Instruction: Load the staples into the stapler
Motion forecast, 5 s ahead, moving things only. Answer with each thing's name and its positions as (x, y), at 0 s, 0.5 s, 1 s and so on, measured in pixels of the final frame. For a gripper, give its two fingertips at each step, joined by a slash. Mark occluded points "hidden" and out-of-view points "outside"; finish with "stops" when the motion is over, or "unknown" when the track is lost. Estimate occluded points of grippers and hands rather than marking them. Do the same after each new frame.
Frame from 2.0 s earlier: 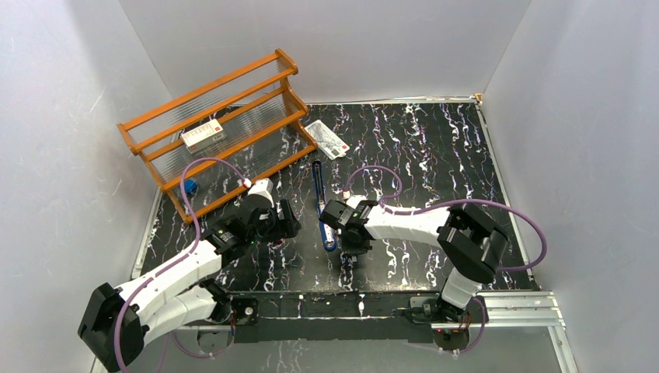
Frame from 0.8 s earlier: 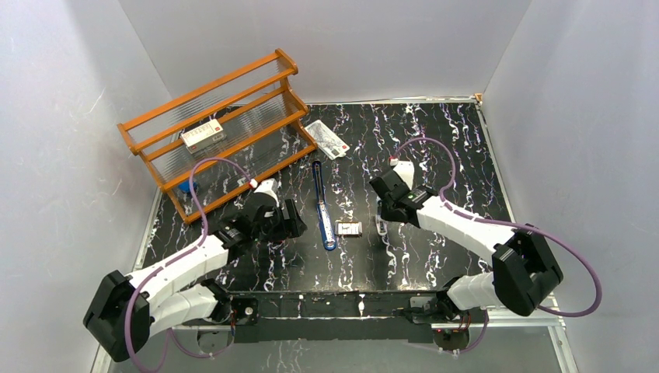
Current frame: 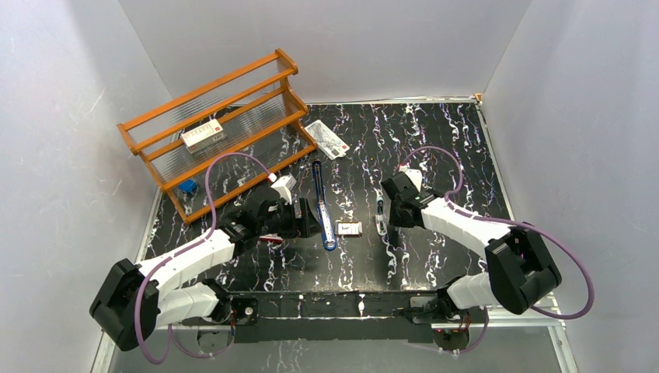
robot's left gripper: (306, 229)/(323, 229) (306, 229)/(323, 229) (301, 227)/(319, 226) (289, 228)/(309, 224) stops
robot's right gripper: (396, 220)/(401, 221) (394, 224)/(399, 224) (391, 213)/(396, 213) (383, 211)/(388, 211) stops

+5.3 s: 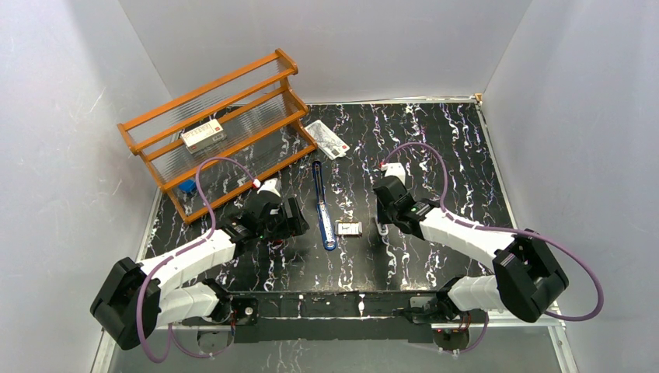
robot's right gripper: (381, 211)/(386, 210) (380, 215)/(385, 215) (379, 214)/(384, 214) (379, 214)/(384, 213) (379, 216)/(384, 215) (380, 217)/(385, 216) (380, 220)/(386, 219) (377, 218)/(389, 217) (373, 226)/(396, 223) (371, 219)/(387, 217) (341, 219)/(354, 215)

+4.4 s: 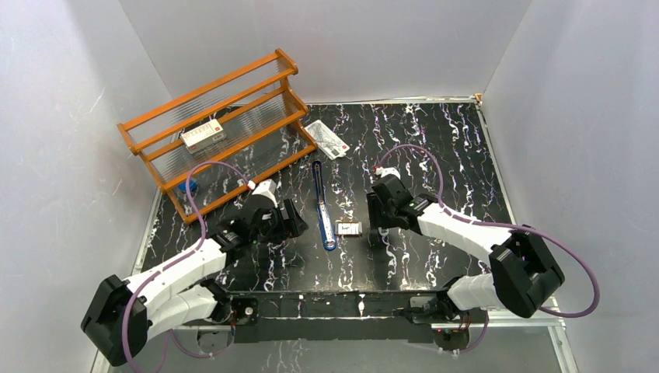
robot's left gripper: (288, 230)/(307, 226) (284, 230)/(302, 226) (278, 235)/(297, 231) (277, 236)/(296, 231) (277, 236)/(296, 232) (277, 236)/(296, 232) stops
robot's right gripper: (372, 221)/(389, 219) (342, 219)/(356, 214) (343, 226)/(356, 222) (342, 227)/(354, 223) (343, 227)/(353, 223) (341, 226)/(348, 223) (343, 224)/(349, 222) (346, 241)/(353, 240) (349, 264)/(356, 263) (351, 263)/(359, 262) (344, 257)/(359, 251)

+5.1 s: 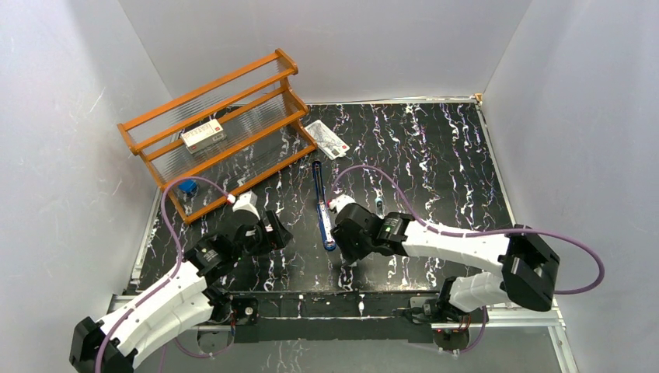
robot's left gripper: (272, 241)/(291, 235) (257, 243)/(278, 234) stops
robot's right gripper: (343, 256)/(357, 246) (352, 274)/(358, 257) (351, 272)/(354, 257) (349, 264)/(351, 256) (351, 248)/(354, 243) (347, 242)/(353, 239) (345, 241)/(360, 236) (347, 241)/(357, 238) (349, 240)/(357, 239) (351, 240)/(356, 239) (347, 225)/(351, 225)

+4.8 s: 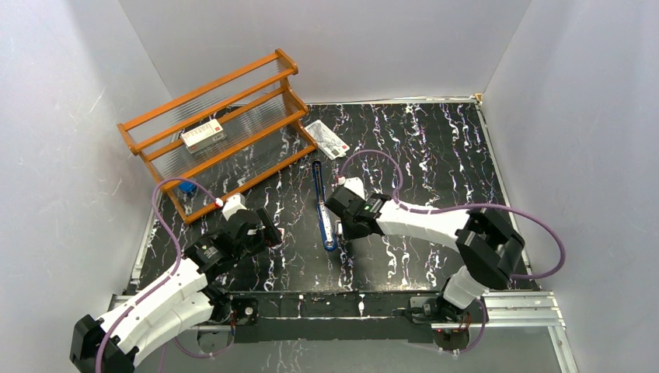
robot's left gripper: (259, 243)/(280, 233) (265, 251)/(286, 240) stops
robot's right gripper: (350, 233)/(354, 232) (335, 211)/(339, 211) (324, 215)/(328, 214) (323, 216)/(327, 215) (323, 215)/(327, 214) (323, 216)/(327, 215) (323, 216)/(327, 215) (324, 216)/(327, 216) (323, 217)/(328, 216) (321, 217)/(329, 215) (318, 209)/(335, 205)

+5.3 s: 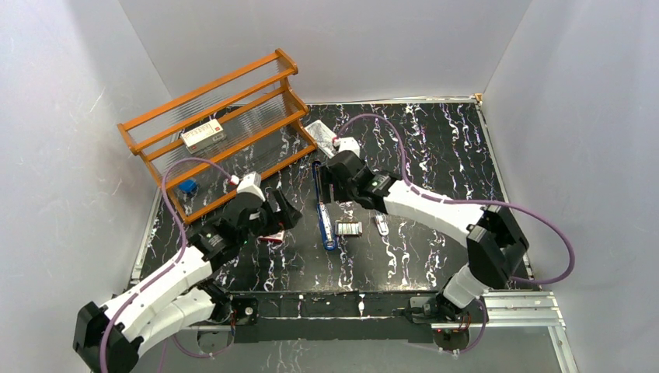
blue stapler: (323, 206) (323, 206) (323, 207) (323, 211) (321, 231) (323, 241) stops
robot's left gripper: (277, 220)/(300, 214) (285, 218)/(300, 204) (290, 223)/(301, 210) (289, 239)/(300, 226) (273, 224)/(286, 210) (268, 220)/(282, 207) (269, 215)/(284, 203) (273, 185)/(288, 185) (305, 185)/(304, 208) (312, 204)/(307, 225) (311, 211)/(308, 222)
robot's right gripper: (323, 193)/(348, 188) (304, 164)/(327, 159) (309, 167)/(319, 164) (307, 173)/(316, 169) (300, 198)/(309, 193) (299, 217)/(308, 208) (302, 226)/(320, 207) (335, 252)/(355, 234) (334, 257)/(354, 241) (334, 259)/(353, 244) (333, 261)/(352, 247)

